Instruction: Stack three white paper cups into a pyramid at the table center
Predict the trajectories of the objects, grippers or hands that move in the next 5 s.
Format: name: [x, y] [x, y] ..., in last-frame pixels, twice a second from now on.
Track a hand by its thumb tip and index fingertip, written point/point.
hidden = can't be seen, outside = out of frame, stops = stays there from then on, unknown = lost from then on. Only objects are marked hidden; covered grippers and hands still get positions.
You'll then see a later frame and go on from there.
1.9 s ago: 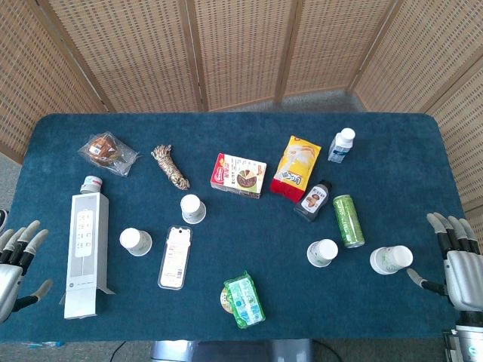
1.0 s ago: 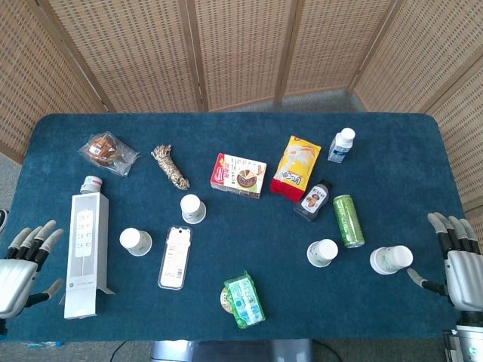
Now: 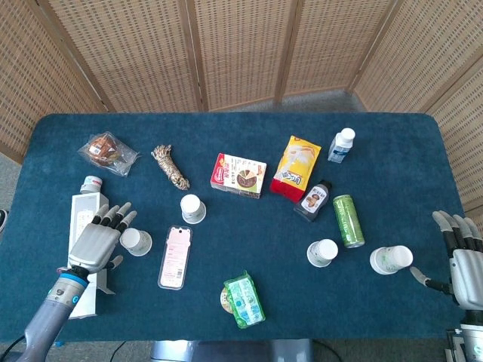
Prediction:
white paper cup: [136, 241] [136, 241] [138, 240] [148, 238] [174, 245] [208, 255] [225, 255] [232, 253] [244, 250] stops
left robot hand: [122, 257]/[135, 212] [128, 254]/[139, 217] [133, 251]/[142, 221] [143, 249]/[151, 222] [165, 257]/[180, 232] [198, 265]/[216, 241] [216, 265]/[234, 241] [224, 261]/[241, 238] [239, 256]/[253, 235] [239, 254]/[255, 228] [229, 252]/[251, 219]
right robot hand: [411, 268]/[433, 213] [412, 267]/[435, 212] [412, 267]/[436, 212] [412, 267]/[435, 212] [412, 267]/[435, 212] [413, 267]/[436, 212] [413, 267]/[436, 212] [413, 267]/[436, 212] [416, 266]/[442, 210] stops

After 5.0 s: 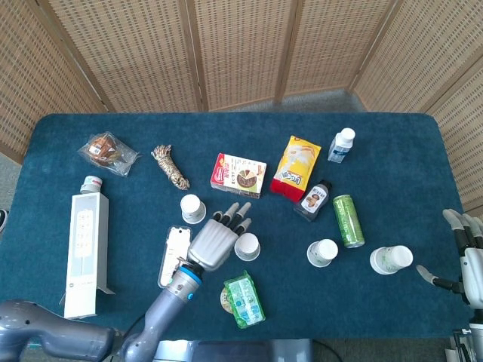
white paper cup: [193, 209] [193, 209] [193, 209] [193, 209] [193, 210] [193, 210] [199, 217] [209, 234] [217, 241] stops
left robot hand: [229, 252]/[251, 219] [195, 233]/[216, 195] [180, 216]/[192, 183] [184, 219]/[196, 188] [186, 220]/[196, 193] [186, 220]/[195, 195] [190, 229]/[200, 200] [200, 244]/[212, 216] [207, 252]/[222, 224] [211, 252]/[226, 224] [210, 251]/[227, 220]

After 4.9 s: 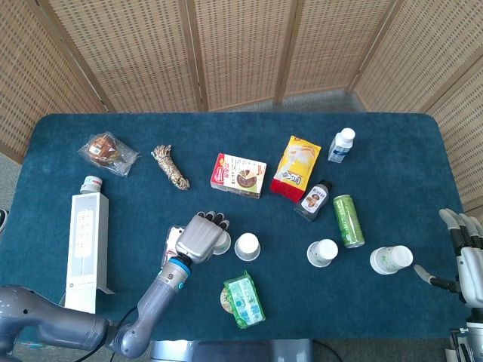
left robot hand: [212, 253]/[229, 222] [201, 246]/[219, 213] [165, 230]/[182, 189] [112, 234]/[128, 187] [75, 256]/[81, 206] [47, 269]/[44, 215] [36, 272]/[28, 216] [37, 274]/[28, 217] [37, 276]/[29, 217] [38, 276]/[31, 218] [39, 277]/[33, 219]
right robot hand: [414, 265]/[440, 210] [414, 265]/[439, 210] [413, 266]/[437, 211] [411, 268]/[432, 212] [405, 270]/[424, 215] [400, 274]/[416, 219] [386, 276]/[394, 221] [352, 277]/[345, 223] [325, 275]/[312, 223] [321, 270]/[309, 229] [323, 265]/[316, 238]

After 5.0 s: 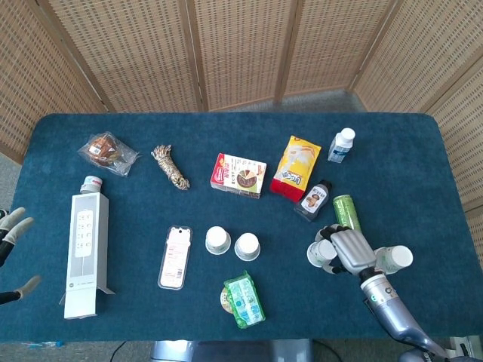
white paper cup: [322, 253] [319, 251] [307, 242] [278, 234] [238, 243] [225, 243] [232, 238] [236, 237] [235, 238] stops
left robot hand: [39, 277]/[33, 219] [40, 278]/[34, 220] [43, 279]/[37, 221] [44, 280]/[40, 222] stops
right robot hand: [323, 265]/[316, 238] [319, 261]/[314, 237] [307, 253]/[302, 228] [279, 247]/[271, 220] [239, 255]/[227, 229] [222, 255]/[208, 230] [229, 251]/[216, 224] [234, 250]/[221, 224] [232, 250]/[219, 224] [230, 253]/[216, 226] [232, 253]/[215, 221]

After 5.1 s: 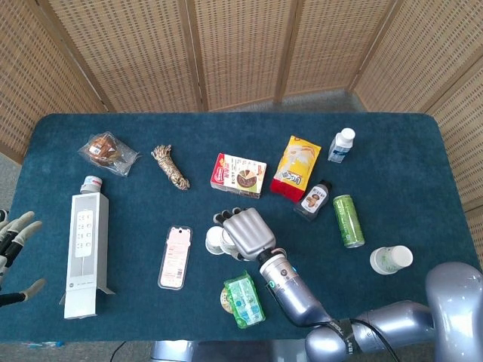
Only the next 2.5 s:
left robot hand: [45, 280]/[41, 222] [44, 280]/[41, 222] [45, 281]/[42, 223] [49, 282]/[46, 225] [48, 280]/[45, 224] [39, 278]/[31, 225]
right robot hand: [232, 253]/[214, 219] [238, 252]/[211, 201] [266, 229]/[251, 175] [329, 223]/[325, 169] [372, 239]/[377, 187] [395, 254]/[408, 201]

